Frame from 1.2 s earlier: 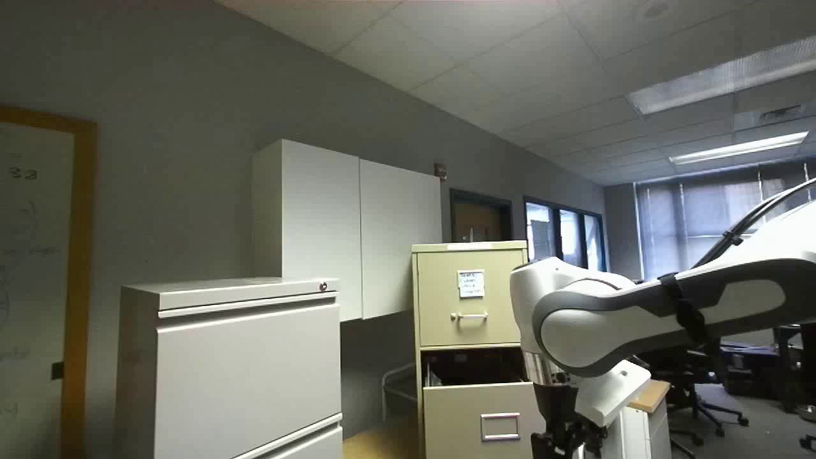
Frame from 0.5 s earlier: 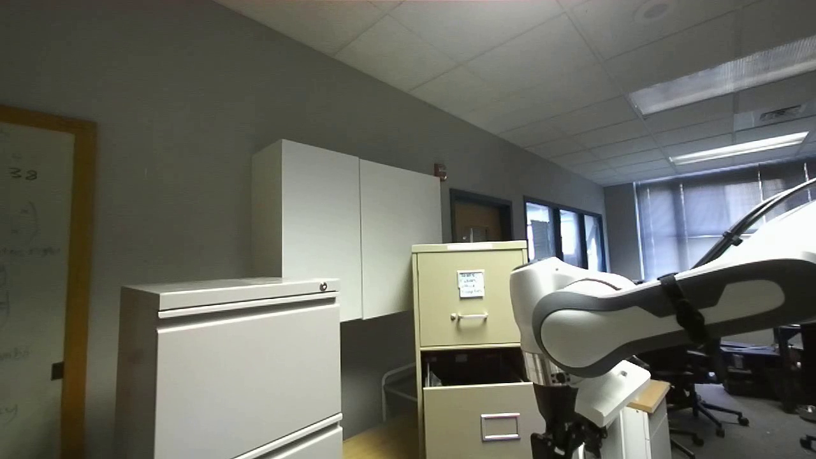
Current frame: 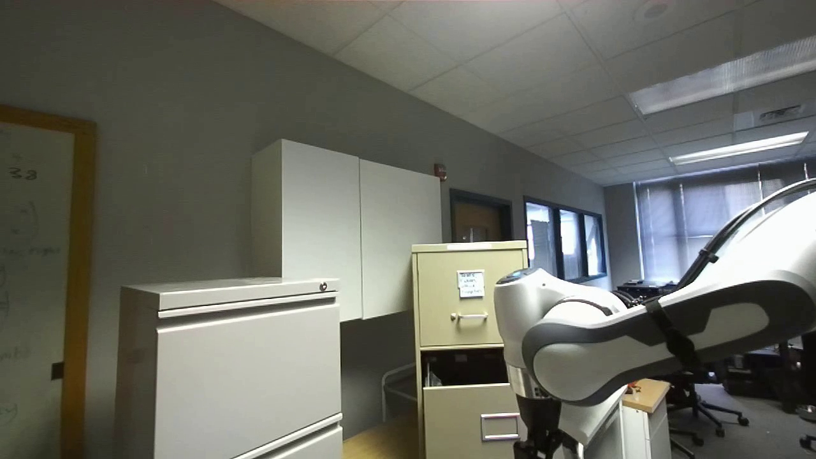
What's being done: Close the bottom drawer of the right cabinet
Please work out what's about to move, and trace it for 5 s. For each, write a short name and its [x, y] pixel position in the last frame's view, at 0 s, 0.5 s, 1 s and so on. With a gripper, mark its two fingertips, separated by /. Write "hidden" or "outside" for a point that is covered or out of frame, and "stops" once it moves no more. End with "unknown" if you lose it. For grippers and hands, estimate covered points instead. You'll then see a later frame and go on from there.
beige filing cabinet drawer: [495, 441] [495, 441] [495, 441] [495, 441] [491, 432] [486, 418] [481, 404] stops
gripper: outside outside outside [468, 420]/[468, 421] [468, 395]/[468, 395] [467, 386]/[467, 386] [465, 361]/[465, 362] [469, 334]/[469, 334] [469, 335]/[469, 335] [456, 346]/[455, 346] [447, 347]/[447, 347]

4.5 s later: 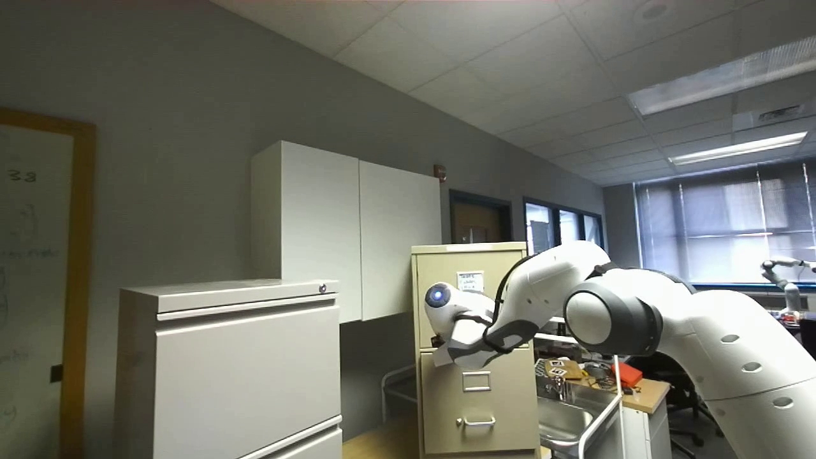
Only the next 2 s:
gripper: [457, 346]/[456, 346] [448, 347]/[447, 347] [430, 403]/[429, 403] [439, 452]/[438, 452] [439, 398]/[438, 398]

